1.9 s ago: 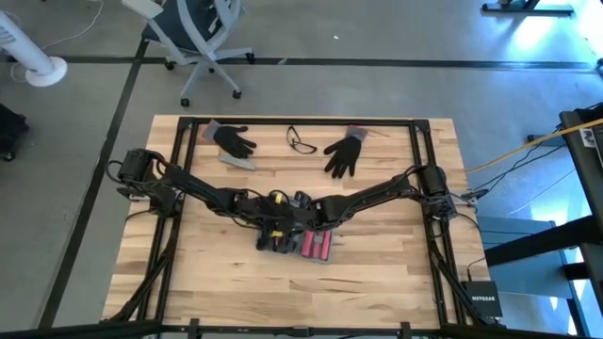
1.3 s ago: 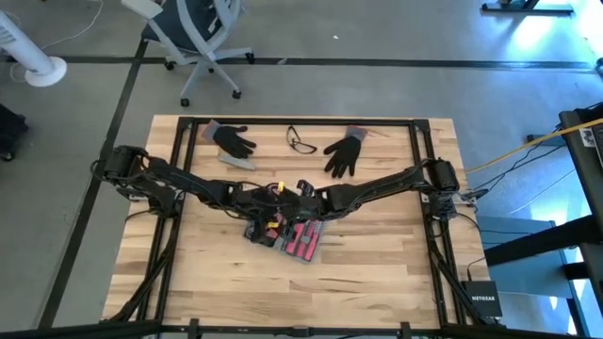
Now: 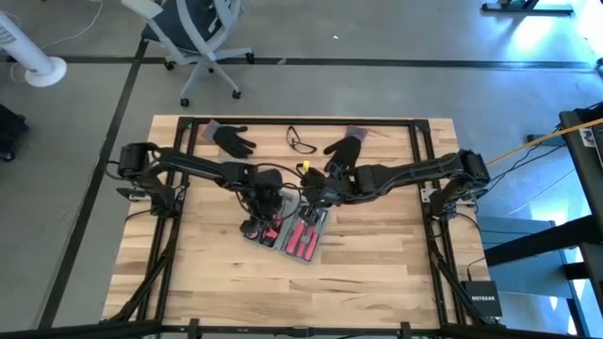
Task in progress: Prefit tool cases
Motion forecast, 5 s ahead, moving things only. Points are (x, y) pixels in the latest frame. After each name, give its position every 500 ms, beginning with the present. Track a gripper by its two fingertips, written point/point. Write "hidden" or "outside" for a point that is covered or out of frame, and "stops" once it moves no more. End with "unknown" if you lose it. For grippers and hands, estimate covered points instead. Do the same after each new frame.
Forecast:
open gray tool case: (286, 227) (286, 227) (287, 229) (286, 231) (285, 230) (285, 230) (286, 230) (287, 230) (293, 228) (302, 226) (307, 225)
pink-handled pliers: (274, 227) (274, 228) (275, 230) (274, 231) (273, 230) (273, 229) (275, 229) (276, 230) (284, 230) (292, 228) (296, 229)
robot's left gripper: (272, 226)/(268, 232) (277, 226)/(273, 232) (276, 234)/(273, 239) (273, 232)/(273, 232) (273, 229)/(273, 229) (256, 229)/(256, 229) (250, 209)/(250, 209) (247, 217)/(247, 217) (255, 228)/(255, 228) (262, 237)/(262, 237) (268, 230)/(268, 230)
robot's right gripper: (305, 192)/(305, 192) (305, 192)/(305, 192) (305, 189)/(305, 189) (304, 186)/(304, 186) (305, 183)/(305, 183) (314, 205)/(314, 205) (315, 237)/(315, 237) (333, 245)/(333, 245) (326, 220)/(326, 220) (319, 208)/(319, 208) (319, 227)/(319, 227)

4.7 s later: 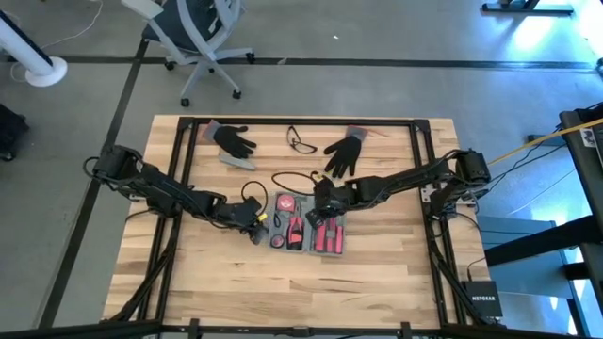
open gray tool case: (306, 225) (308, 225) (309, 226) (310, 226) (311, 227) (311, 227) (311, 227) (311, 227) (315, 224) (318, 222) (321, 227)
pink-handled pliers: (295, 228) (296, 229) (298, 230) (299, 231) (301, 231) (301, 231) (301, 231) (301, 231) (304, 228) (305, 227) (309, 232)
robot's left gripper: (267, 234)/(267, 234) (268, 229)/(268, 229) (268, 228)/(268, 228) (268, 228)/(268, 228) (267, 230)/(267, 230) (268, 227)/(268, 227) (257, 245)/(257, 245) (268, 265)/(268, 265) (281, 252)/(281, 252) stops
robot's right gripper: (315, 210)/(315, 210) (322, 234)/(322, 234) (325, 240)/(325, 240) (331, 231)/(331, 231) (331, 210)/(331, 210) (312, 217)/(312, 217) (306, 237)/(307, 227) (304, 236)/(304, 224) (305, 236)/(304, 224) (306, 236)/(306, 224) (309, 243)/(308, 232)

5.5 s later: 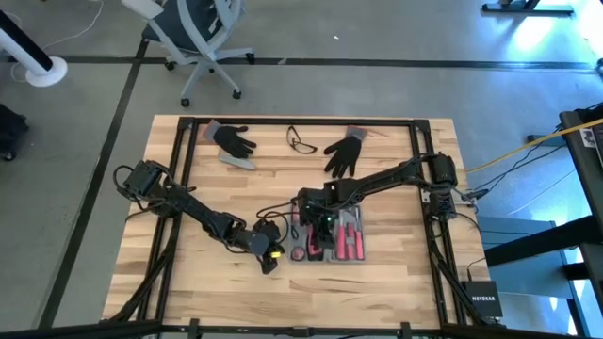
open gray tool case: (326, 234) (328, 234) (332, 234) (335, 234) (340, 237) stops
pink-handled pliers: (315, 238) (317, 240) (319, 240) (322, 239) (328, 241) (329, 242) (324, 236) stops
robot's left gripper: (281, 247)/(281, 247) (284, 258)/(284, 258) (302, 271)/(302, 271) (302, 264)/(302, 264) (299, 256)/(299, 256) (298, 250)/(298, 250) (286, 237)/(286, 237) (290, 254)/(290, 254) (303, 247)/(303, 247) (303, 247)/(303, 247) (311, 258)/(311, 258)
robot's right gripper: (315, 250)/(314, 241) (317, 250)/(316, 242) (320, 249)/(318, 241) (324, 248)/(322, 240) (329, 251)/(327, 243) (330, 252)/(330, 251) (317, 233)/(317, 233) (320, 227)/(320, 227) (330, 239)/(331, 231) (327, 244)/(329, 235) (326, 245)/(327, 237)

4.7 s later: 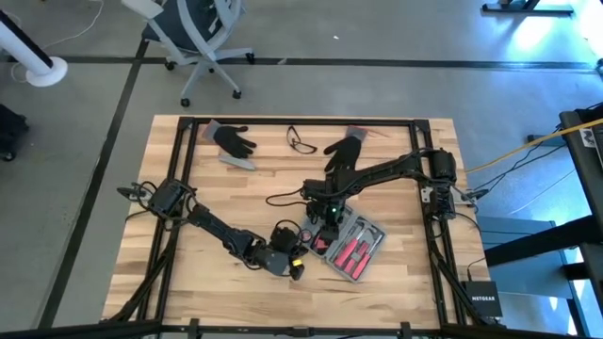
robot's left gripper: (306, 251)/(306, 251) (313, 266)/(313, 266) (316, 254)/(316, 254) (313, 251)/(313, 251) (311, 259)/(311, 259) (295, 255)/(295, 255) (280, 209)/(280, 209) (283, 194)/(283, 194) (288, 188)/(288, 188) stops
robot's right gripper: (327, 245)/(328, 236) (325, 246)/(326, 239) (322, 251)/(324, 243) (319, 258)/(320, 250) (320, 254)/(320, 252) (319, 233)/(319, 233) (310, 217)/(310, 216) (314, 217)/(314, 216) (314, 220)/(315, 219) (317, 217)/(320, 215) (314, 217)/(318, 216)

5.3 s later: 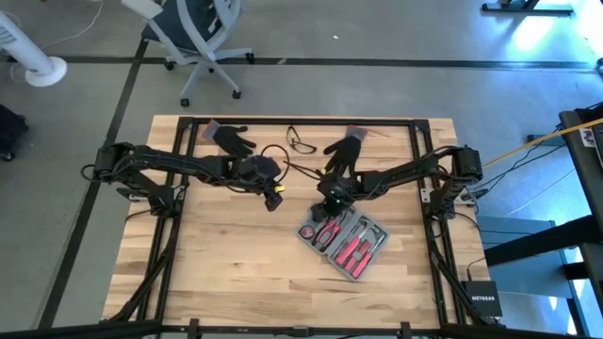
robot's left gripper: (284, 189)/(284, 189) (282, 192)/(282, 192) (282, 192)/(282, 192) (282, 192)/(282, 192) (282, 193)/(282, 193) (280, 193)/(280, 193) (280, 195)/(280, 195) (279, 201)/(279, 201) (278, 206)/(278, 206) (277, 211)/(277, 211) (277, 214)/(277, 214)
robot's right gripper: (315, 220)/(319, 218) (317, 216)/(321, 214) (327, 218)/(331, 215) (330, 217)/(330, 216) (329, 218)/(329, 218) (328, 216)/(328, 215) (325, 216)/(325, 216) (327, 217)/(326, 216) (324, 219)/(324, 218) (322, 225)/(321, 224) (318, 215)/(318, 215)

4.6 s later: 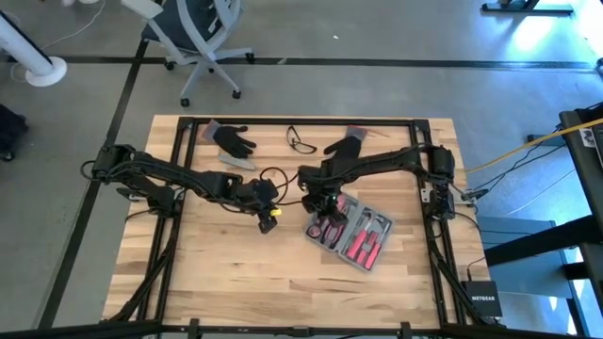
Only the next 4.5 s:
robot's right gripper: (321, 222)/(321, 222) (319, 215)/(319, 214) (322, 211)/(322, 210) (322, 214)/(322, 214) (319, 216)/(319, 216) (321, 219)/(319, 217) (319, 220)/(316, 215) (322, 217)/(320, 214) (323, 213)/(322, 210) (325, 209)/(324, 208)

